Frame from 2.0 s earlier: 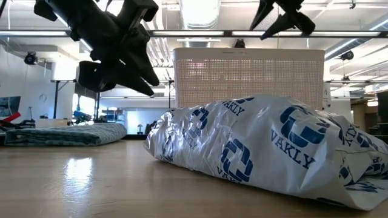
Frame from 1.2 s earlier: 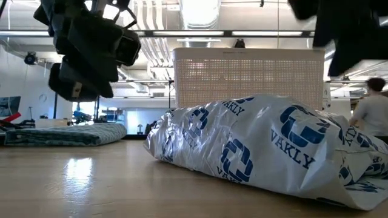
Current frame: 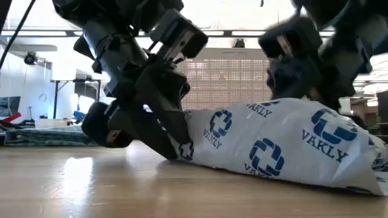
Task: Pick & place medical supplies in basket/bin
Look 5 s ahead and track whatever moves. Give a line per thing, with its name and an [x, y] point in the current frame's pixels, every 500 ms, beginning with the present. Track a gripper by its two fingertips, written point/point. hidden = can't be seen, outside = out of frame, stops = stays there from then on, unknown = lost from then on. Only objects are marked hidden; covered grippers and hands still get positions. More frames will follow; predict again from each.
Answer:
white VAKLY package with blue logos: [282, 144] [281, 127] [280, 111] [279, 94] [239, 99] [207, 103] [219, 102] [283, 109] [355, 152] stops
robot's left gripper: [173, 149]/[182, 140] [180, 162]/[189, 154] [186, 160]/[194, 152] [186, 160]/[194, 153] [197, 153]/[205, 146] [198, 153]/[205, 146] [199, 151]/[206, 145] [204, 145]/[210, 139] [219, 131]/[225, 124] [272, 76]/[279, 65] [267, 142]/[276, 132]
robot's right gripper: [270, 130]/[288, 152] [267, 118]/[282, 148] [261, 115]/[275, 140] [255, 82]/[269, 109] [203, 51]/[220, 82] [223, 31]/[237, 56] [245, 55]/[236, 61] [262, 81]/[248, 81] [354, 65]/[358, 81] outside outside

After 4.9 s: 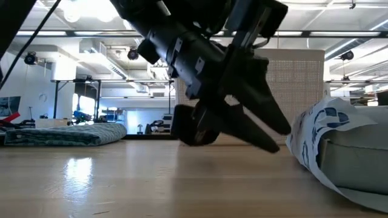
white VAKLY package with blue logos: [355, 153] [355, 153] [343, 147] [321, 116] [319, 106] [319, 104] [321, 104] [311, 104] [302, 104] [297, 104] [298, 104]
robot's left gripper: [268, 138]/[277, 128] [291, 92]/[300, 78] [279, 139]/[288, 129] [237, 179]/[245, 173] [243, 177]/[251, 170] [244, 176]/[252, 169] [246, 175]/[254, 168] [248, 167]/[256, 160] [241, 164]/[249, 159] [242, 163]/[249, 159] [243, 161]/[250, 157]
robot's right gripper: outside outside outside [351, 76]/outside [320, 52]/[356, 93] [324, 32]/[360, 62] [281, 60]/[314, 80] [267, 47]/[301, 69] [271, 55]/[304, 76] [255, 58]/[287, 77] [267, 75]/[301, 91]

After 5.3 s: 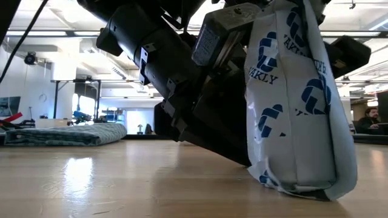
white VAKLY package with blue logos: [298, 104] [304, 104] [309, 104] [313, 104] [316, 105] [305, 67] [273, 17] [259, 66] hidden hidden hidden
robot's left gripper: [245, 160]/[252, 156] [244, 160]/[252, 156] [244, 158]/[251, 154] [243, 157]/[251, 153] [242, 158]/[249, 154] [219, 158]/[226, 156] [165, 103]/[169, 103] [129, 88]/[134, 85] [110, 92]/[115, 88] [144, 43]/[147, 36] [166, 11]/[167, 2]
robot's right gripper: [251, 77]/[284, 95] [269, 87]/[302, 103] [263, 73]/[298, 92] [250, 61]/[290, 83] [265, 94]/[309, 112] [304, 107]/[328, 116] [263, 13]/[277, 29] [263, 18]/[274, 29] [256, 18]/[269, 31] outside outside

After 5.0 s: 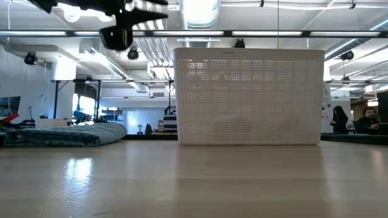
robot's left gripper: [166, 11]/[167, 2] [158, 40]/[159, 34] [127, 62]/[128, 57] [108, 33]/[105, 27] [105, 33]/[102, 26] [107, 39]/[104, 33] [96, 18]/[92, 11] [96, 19]/[92, 13] [99, 25]/[96, 18] [108, 49]/[106, 43] [111, 73]/[110, 68]
robot's right gripper: outside outside outside/[302, 25] outside outside/[326, 7] outside/[324, 16] outside/[323, 17] outside/[324, 15] outside/[325, 15] outside/[330, 12] outside/[327, 15]

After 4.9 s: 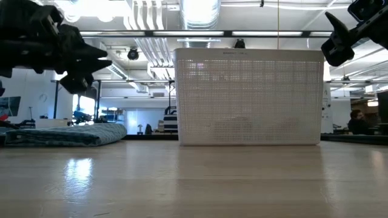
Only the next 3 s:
robot's left gripper: [111, 69]/[109, 63] [111, 88]/[110, 83] [109, 101]/[108, 97] [107, 109]/[107, 105] stops

